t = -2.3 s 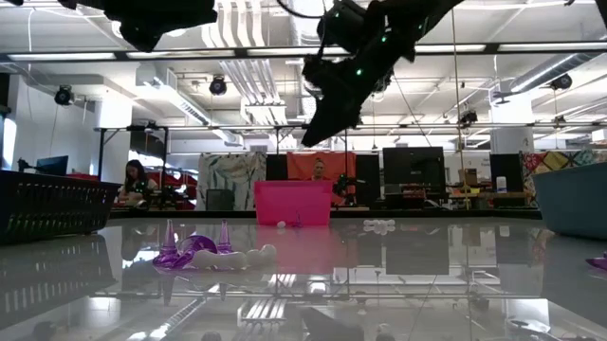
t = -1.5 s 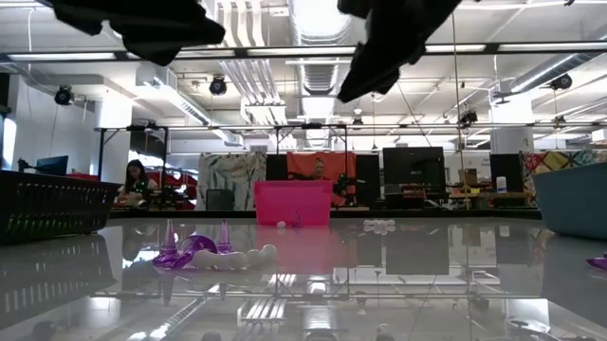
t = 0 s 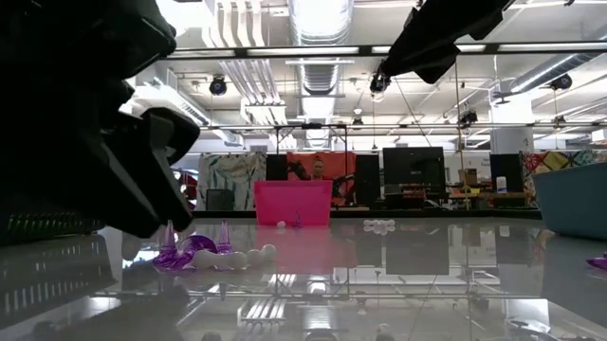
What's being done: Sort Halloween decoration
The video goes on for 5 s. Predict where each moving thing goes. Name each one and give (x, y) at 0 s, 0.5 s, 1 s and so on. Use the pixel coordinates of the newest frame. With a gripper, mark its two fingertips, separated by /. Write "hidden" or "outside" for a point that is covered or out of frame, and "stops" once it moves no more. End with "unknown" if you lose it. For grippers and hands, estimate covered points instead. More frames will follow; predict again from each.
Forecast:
purple spinning top: (170, 251) (168, 235) (166, 218) (191, 165) (255, 56) (270, 41) (274, 37) (275, 34) (275, 35) (274, 36) (260, 60)
robot's left gripper: (183, 224)/(157, 230) (189, 233)/(169, 237) (179, 236)/(178, 236) (196, 138)/(196, 138) (266, 9)/(266, 9) (270, 24)/(270, 24) (274, 23)/(274, 23) (277, 17)/(277, 17) (278, 20)/(278, 20) stops
robot's right gripper: (390, 60)/(384, 70) (390, 60)/(384, 71) (390, 60)/(384, 71) (374, 83)/(370, 91) (298, 43)/(296, 53) (284, 30)/(288, 46) (281, 34)/(285, 48) (281, 37)/(283, 45) (281, 37)/(282, 42) stops

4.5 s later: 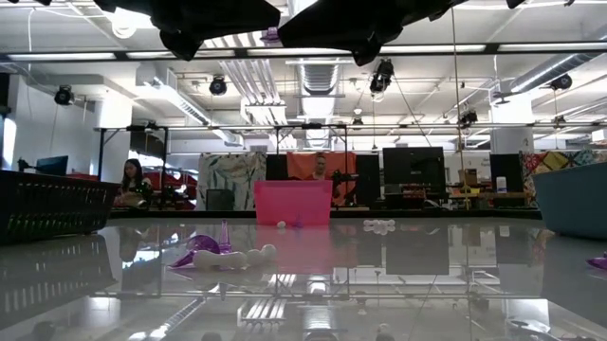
purple spinning top: (274, 36) (260, 60) (192, 178) (118, 248) (118, 248) (118, 248) (118, 248) (121, 245) (128, 239) (186, 108) (225, 48)
robot's left gripper: (278, 21)/(278, 20) (277, 24)/(277, 23) (275, 30)/(275, 30) (181, 104)/(179, 102) (129, 177)/(97, 168) (125, 219)/(90, 221) (139, 213)/(115, 216) (137, 253)/(110, 260) (125, 241)/(123, 241) (177, 114)/(177, 114) (224, 40)/(224, 40)
robot's right gripper: (281, 41)/(281, 41) (282, 40)/(282, 40) (286, 48)/(286, 48) (320, 105)/(320, 105) (320, 105)/(320, 105) (320, 104)/(320, 104) (319, 104)/(319, 104) (320, 105)/(320, 105) (320, 104)/(320, 104) (303, 80)/(303, 80) (268, 65)/(267, 69)

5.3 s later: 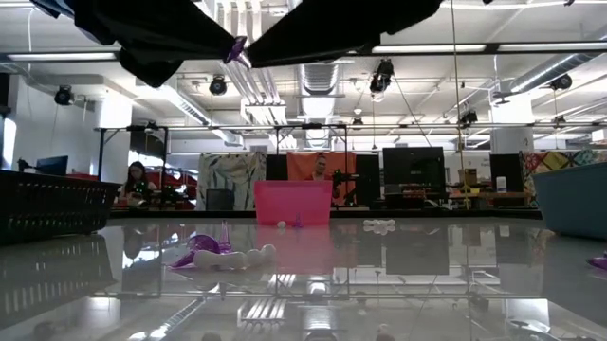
purple spinning top: (237, 51) (259, 49) (293, 57) (456, 107) (542, 183) (550, 226) (545, 230) stops
robot's left gripper: (233, 47)/(233, 47) (252, 46)/(252, 46) (253, 45)/(253, 45) (240, 50)/(240, 47) (231, 66)/(230, 64) (219, 85)/(218, 83) (203, 52)/(201, 50) (188, 46)/(185, 44) stops
robot's right gripper: (254, 59)/(253, 64) (254, 60)/(254, 63) (256, 65)/(256, 66) (385, 144)/(385, 144) (561, 130)/(558, 131) (575, 138)/(566, 137) (520, 157)/(508, 159) (542, 200)/(528, 199) (537, 207)/(524, 206) (544, 228)/(530, 225) (550, 238)/(538, 235)

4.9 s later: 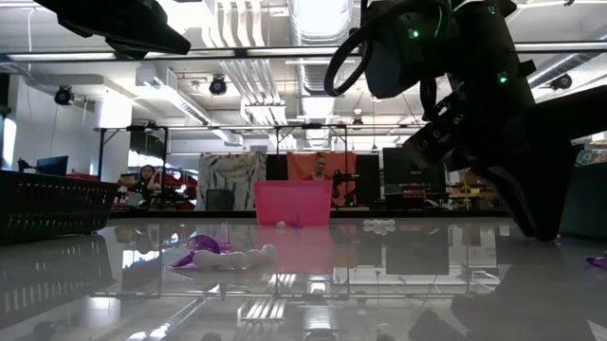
robot's left gripper: (185, 49)/(183, 47) (185, 49)/(183, 47) (186, 47)/(183, 45) (187, 43)/(185, 40) (193, 27)/(191, 24) (199, 20)/(197, 16) (206, 23)/(205, 19) outside outside (210, 46)/(210, 44) (212, 41)/(212, 38)
robot's right gripper: (549, 237)/(537, 234) (527, 230)/(526, 230) (525, 119)/(525, 119) outside outside (473, 102)/(472, 108) (392, 106)/(400, 112) (373, 176)/(383, 176) (368, 198)/(378, 196) (376, 210)/(386, 209) (373, 220)/(381, 219)

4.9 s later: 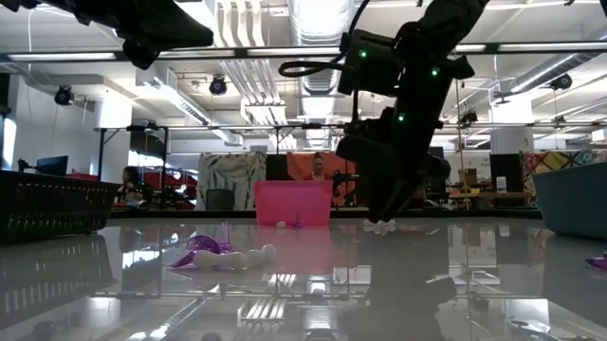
robot's left gripper: (212, 40)/(212, 38) (212, 41)/(212, 38) (212, 41)/(212, 39) (218, 51)/(218, 48) (219, 56)/(219, 54) (223, 59)/(223, 56) (226, 63)/(226, 61) (240, 105)/(241, 104) (275, 135)/(276, 134) (295, 158)/(297, 158) (290, 185)/(299, 188)
robot's right gripper: (374, 218)/(383, 217) (380, 225)/(381, 225) (363, 176)/(363, 176) (309, 150)/(309, 150) (300, 163)/(300, 163) (297, 152)/(302, 151) (314, 84)/(316, 88) (353, 59)/(356, 64) (374, 45)/(374, 53) (376, 47)/(376, 54) (376, 50)/(376, 56)

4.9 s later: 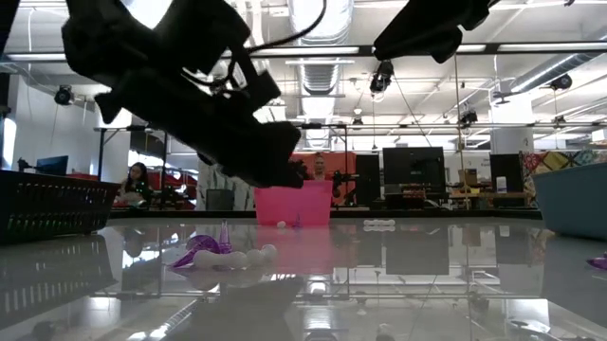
purple spinning top: (298, 222) (298, 222) (298, 222) (298, 222) (298, 222) hidden hidden hidden (386, 64) (402, 23) hidden
robot's left gripper: (292, 178)/(299, 181) (288, 193)/(297, 198) (291, 195)/(299, 200) (292, 199)/(301, 203) (294, 204)/(303, 208) (302, 212)/(304, 213) (312, 190)/(312, 191) (351, 113)/(351, 113) (384, 51)/(384, 51) (400, 4)/(400, 4) outside
robot's right gripper: (376, 50)/(376, 55) (378, 53)/(377, 59) (381, 60)/(380, 65) (381, 62)/(380, 67) (382, 65)/(381, 69) (384, 68)/(383, 73) (387, 64)/(386, 69) (438, 23)/(433, 31) outside/(488, 5) outside outside

